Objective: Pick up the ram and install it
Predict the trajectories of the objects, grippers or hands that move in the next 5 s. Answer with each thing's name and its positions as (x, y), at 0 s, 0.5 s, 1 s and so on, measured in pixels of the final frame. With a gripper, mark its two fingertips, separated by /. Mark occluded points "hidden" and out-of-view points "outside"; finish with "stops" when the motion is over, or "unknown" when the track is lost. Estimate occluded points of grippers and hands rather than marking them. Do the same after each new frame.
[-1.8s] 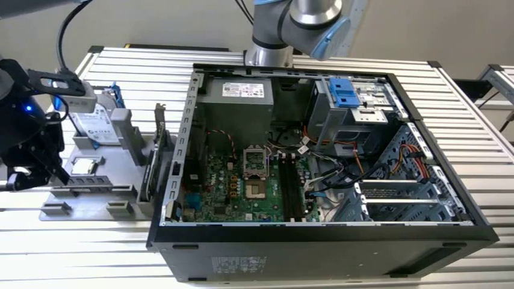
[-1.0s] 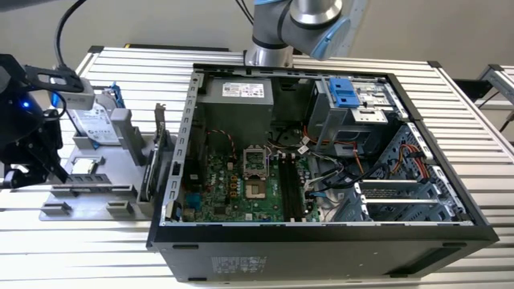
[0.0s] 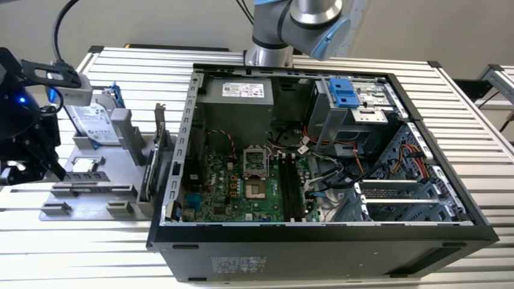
RAM stick: (63, 177) (61, 176) (60, 175) (59, 173) (58, 172) (57, 170) (56, 169) (54, 168) (53, 166) stops
gripper: (57, 177)/(57, 177) (56, 175)/(56, 175) (55, 174)/(55, 174) (54, 173)/(54, 173) (53, 172)/(53, 172) (52, 170)/(52, 170) (50, 168)/(50, 168) (49, 167)/(49, 167) (48, 166)/(48, 166) stops

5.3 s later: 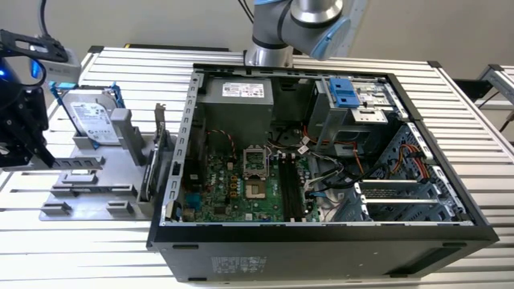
RAM stick: (51, 164) (50, 163) (49, 163) (48, 162) (47, 160) (46, 159) (45, 158) (44, 156) (43, 155) stops
gripper: (46, 163)/(46, 163) (45, 162)/(45, 162) (44, 161)/(44, 161) (43, 160)/(43, 160) (42, 159)/(42, 159) (41, 158)/(41, 158) (40, 157)/(40, 157) (39, 155)/(39, 155) (38, 154)/(38, 154) stops

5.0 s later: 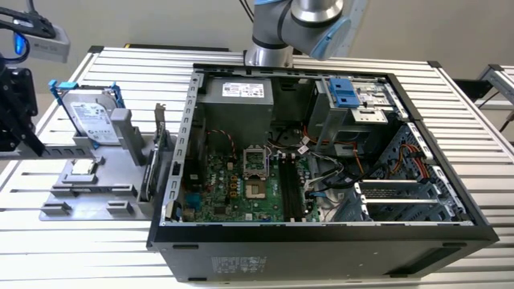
RAM stick: (41, 153) (40, 151) (39, 150) (38, 149) (37, 148) (36, 147) (35, 146) (33, 145) (32, 144) (30, 142) (29, 140)
gripper: (35, 151)/(35, 151) (35, 150)/(35, 150) (34, 149)/(34, 149) (33, 148)/(33, 148) (32, 147)/(32, 147) (31, 146)/(31, 146) (30, 145)/(30, 145) (29, 144)/(29, 144) (28, 142)/(28, 142) (27, 141)/(27, 141) (25, 139)/(25, 139)

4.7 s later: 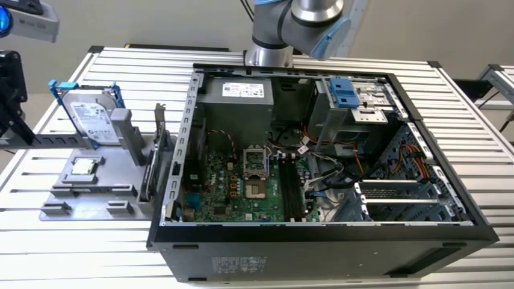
RAM stick: (30, 141) (29, 140) (28, 138) (26, 137) (24, 135) (23, 133) (21, 131) (20, 130) (19, 128) (17, 126) (16, 125)
gripper: (26, 140)/(26, 140) (25, 138)/(25, 138) (23, 137)/(23, 137) (22, 135)/(22, 135) (20, 133)/(20, 133) (19, 131)/(19, 131) (17, 130)/(17, 130) (16, 128)/(16, 128) (14, 126)/(14, 126) (13, 124)/(13, 124) (11, 122)/(11, 122)

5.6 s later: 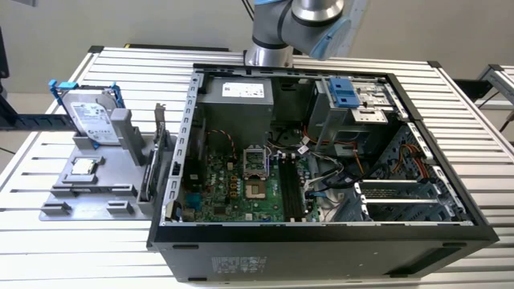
RAM stick: (14, 123) (15, 122) (15, 122) (17, 122) (21, 122) (24, 122) (27, 122) (31, 122) (34, 122) (37, 123) (40, 123)
gripper: (10, 121)/(10, 121) (9, 120)/(9, 120) (9, 120)/(9, 120) (13, 120)/(13, 120) (17, 120)/(17, 120) (20, 120)/(20, 120) (24, 120)/(24, 120) (27, 120)/(27, 120) (30, 120)/(30, 120) (33, 121)/(33, 121) (36, 121)/(36, 121)

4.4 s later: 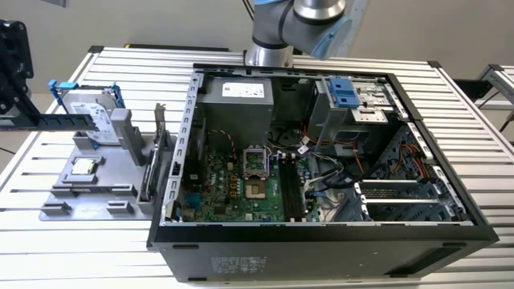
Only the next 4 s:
RAM stick: (36, 123) (39, 123) (42, 123) (46, 123) (49, 123) (52, 123) (55, 123) (58, 123) (61, 123)
gripper: (32, 120)/(32, 120) (36, 121)/(36, 121) (39, 121)/(39, 121) (42, 121)/(42, 121) (46, 121)/(46, 121) (49, 121)/(49, 121) (52, 121)/(52, 121) (55, 121)/(55, 121) (58, 121)/(58, 121)

